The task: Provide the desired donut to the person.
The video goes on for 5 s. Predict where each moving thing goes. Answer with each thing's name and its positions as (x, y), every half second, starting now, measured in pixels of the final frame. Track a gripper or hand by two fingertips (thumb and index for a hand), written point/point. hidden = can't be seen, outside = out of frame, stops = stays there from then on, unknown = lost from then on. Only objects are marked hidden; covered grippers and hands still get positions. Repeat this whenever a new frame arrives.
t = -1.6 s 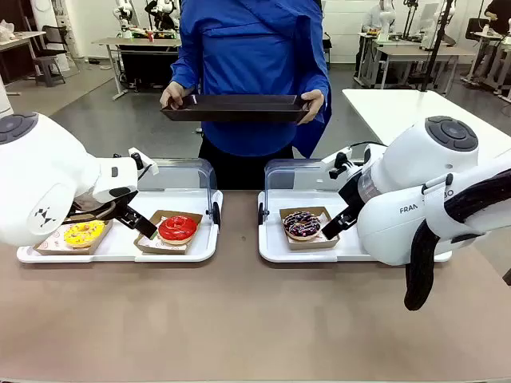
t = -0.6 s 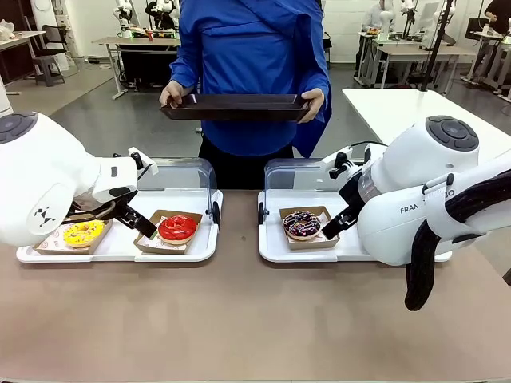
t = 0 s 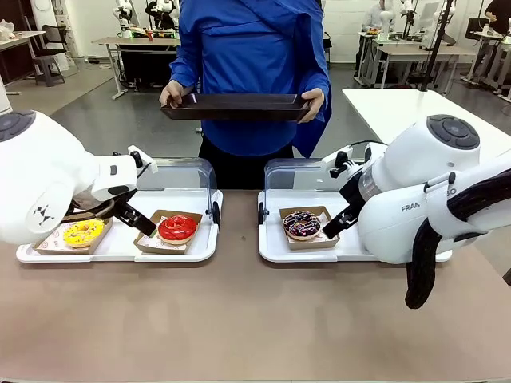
black serving tray: (236, 107) (235, 108) (235, 108) (234, 109) (233, 109) (232, 109) (228, 107) (253, 106) (263, 105) (255, 105) (248, 105)
hand on the left: (180, 103)/(164, 105) (179, 104)/(163, 106) (179, 104)/(163, 107) (178, 105)/(162, 108) (177, 105)/(161, 108) (176, 105)/(161, 108) (139, 112)/(150, 126) (101, 145)/(72, 153) (102, 146)/(75, 157) stops
hand on the right: (303, 96)/(299, 122) (302, 97)/(299, 123) (302, 98)/(299, 124) (302, 99)/(298, 125) (301, 99)/(297, 125) (300, 99)/(296, 125) (293, 102)/(291, 124) (313, 97)/(315, 120) (323, 95)/(324, 118) (317, 96)/(317, 119) (309, 97)/(308, 120)
robot's left gripper: (153, 235)/(127, 217) (88, 211)/(68, 199) (9, 209)/outside (15, 184)/(3, 171) (15, 170)/(3, 157) (16, 164)/(3, 151) (19, 155)/(6, 142) (17, 156)/(3, 144) (17, 156)/(4, 144) (17, 156)/(4, 144) (30, 176)/(20, 160)
robot's right gripper: (354, 216)/(327, 234) (404, 184)/(392, 206) (484, 167)/(478, 192) (483, 152)/(475, 176) (487, 139)/(478, 163) (484, 135)/(475, 162) (480, 129)/(470, 157) (485, 130)/(475, 157) stops

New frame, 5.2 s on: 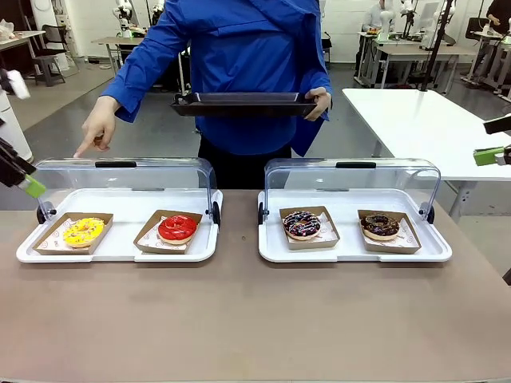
black serving tray: (244, 105) (237, 104) stops
hand on the right: (306, 97)/(305, 120) (300, 96)/(299, 119) stops
robot's left gripper: (42, 197)/(34, 177) (18, 239)/(36, 206) (22, 237)/(39, 205) (24, 246)/(47, 214) (33, 266)/(56, 237) (39, 257)/(55, 229) (39, 259)/(54, 232) (41, 261)/(55, 236) (42, 255)/(51, 240) (47, 252)/(48, 250) (45, 246)/(46, 246)

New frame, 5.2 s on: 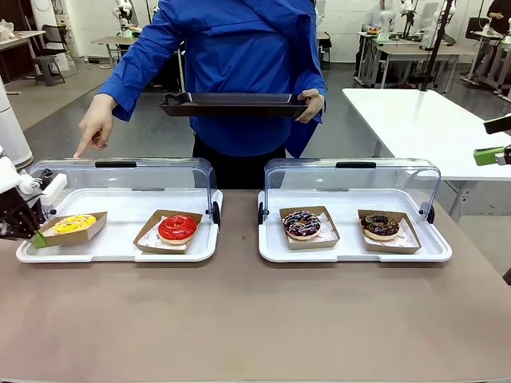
yellow frosted donut in a cardboard box: (71, 229) (40, 201) (25, 165) (20, 154) (19, 153) (20, 153) (20, 153) (20, 153) (20, 153) (102, 138) (184, 124)
black serving tray: (234, 105) (233, 105) (228, 108) (228, 107) (228, 116) (227, 126) (228, 149) stops
hand on the left: (100, 146)/(75, 157) (134, 121)/(136, 131) (163, 110)/(155, 113) (168, 107)/(157, 108) (165, 114)/(153, 114) (160, 124)/(148, 123) (157, 132)/(146, 138) stops
hand on the right: (298, 97)/(296, 120) (298, 97)/(296, 121) (295, 101)/(290, 124) (295, 101)/(291, 125) (295, 108)/(297, 128) (295, 116)/(305, 133) (300, 140)/(307, 153) stops
robot's left gripper: (41, 245)/(41, 244) (1, 222)/(1, 222) outside outside outside outside outside outside outside (53, 123)/(53, 122) (157, 136)/(157, 135)

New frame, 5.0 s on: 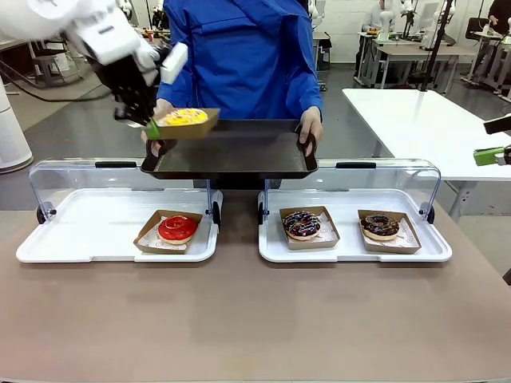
yellow frosted donut in a cardboard box: (184, 124) (200, 136) (200, 148) (203, 141) (206, 134) (209, 127) (207, 124) (209, 124) (209, 123) stops
black serving tray: (230, 149) (230, 149) (230, 149) (233, 143) (236, 136) (240, 130) (236, 129) (237, 128) (236, 127) (234, 127) (232, 126)
hand on the left: (159, 132)/(148, 140) (159, 133)/(148, 140) (160, 134)/(149, 141) (167, 129)/(156, 136) (175, 124)/(163, 131) (182, 120)/(170, 126) (179, 118)/(167, 125) (178, 119)/(167, 126) (177, 119)/(164, 127) stops
hand on the right: (302, 142)/(307, 155) (302, 142)/(307, 155) (302, 141)/(308, 155) (302, 136)/(309, 149) (302, 131)/(310, 143) (302, 125)/(311, 137) (296, 129)/(306, 141) (297, 130)/(307, 141) (297, 129)/(306, 140) (295, 127)/(304, 139) (293, 127)/(301, 139)
robot's left gripper: (157, 136)/(157, 135) (177, 152)/(177, 151) (173, 163)/(177, 155) (170, 161)/(176, 145) (165, 166)/(176, 140) (163, 166)/(175, 140) (163, 166)/(175, 141) (162, 165)/(174, 140) (73, 163)/(85, 133) (5, 187)/(7, 156) outside

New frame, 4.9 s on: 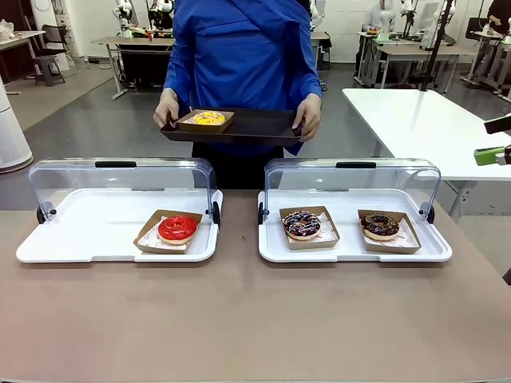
yellow frosted donut in a cardboard box: (206, 121) (204, 122) (206, 122) (208, 124) (189, 120) (178, 120) (190, 120) (200, 122) (204, 121) stops
black serving tray: (232, 126) (230, 126) (232, 127) (234, 128) (215, 127) (203, 128) (215, 127) (226, 128) (230, 128) stops
hand on the left: (175, 118)/(162, 126) (173, 119)/(161, 127) (176, 119)/(163, 126) (178, 120)/(165, 127) (160, 117)/(147, 123) (148, 117)/(134, 122) (160, 117)/(147, 123) (170, 117)/(157, 125) (174, 117)/(160, 125) stops
hand on the right: (293, 127)/(302, 139) (291, 127)/(299, 139) (292, 128)/(301, 140) (306, 122)/(307, 143) (371, 146)/(393, 160) stops
robot's right gripper: (486, 130)/(476, 158) (486, 130)/(476, 157) (486, 130)/(476, 157) (486, 130)/(476, 157) (486, 130)/(476, 157) (486, 130)/(476, 157) (486, 130)/(476, 157) (486, 130)/(476, 157) (478, 132)/(470, 162) (412, 186)/(422, 216) (409, 222)/(423, 253)

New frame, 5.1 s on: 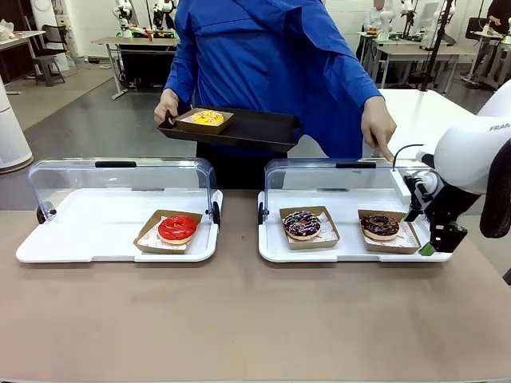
chocolate donut with brown toppings in a cardboard box: (388, 231) (388, 231) (388, 231) (387, 231) (386, 230) (386, 229) (392, 219) (411, 187) (428, 156) (429, 148) (427, 146)
hand on the right: (374, 147)/(393, 161) (374, 147)/(393, 161) (374, 146)/(393, 161) (373, 147)/(393, 161) (372, 147)/(393, 161) (371, 148)/(393, 161) (372, 146)/(391, 160) (322, 130)/(317, 149) (301, 124)/(303, 142) (298, 125)/(305, 141) (296, 128)/(303, 140)
robot's right gripper: (409, 222)/(423, 254) (408, 225)/(421, 254) (408, 224)/(420, 252) (403, 231)/(414, 259) (406, 238)/(413, 256) (409, 244)/(411, 249) (418, 234)/(418, 235) (450, 201)/(451, 202) (476, 165)/(476, 166) (473, 163)/(473, 164) (472, 163)/(473, 164)

